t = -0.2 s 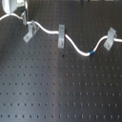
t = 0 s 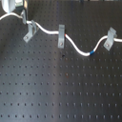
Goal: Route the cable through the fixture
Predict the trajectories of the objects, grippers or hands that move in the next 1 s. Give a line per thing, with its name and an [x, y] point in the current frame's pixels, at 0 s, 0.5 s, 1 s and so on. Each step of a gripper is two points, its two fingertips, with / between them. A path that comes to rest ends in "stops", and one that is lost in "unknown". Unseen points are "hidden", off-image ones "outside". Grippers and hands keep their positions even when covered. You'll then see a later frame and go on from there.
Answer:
white cable: [62, 34] [54, 36] [55, 38]
robot gripper: [24, 24]/[26, 22] [27, 9]/[29, 7] [31, 11]/[33, 9]

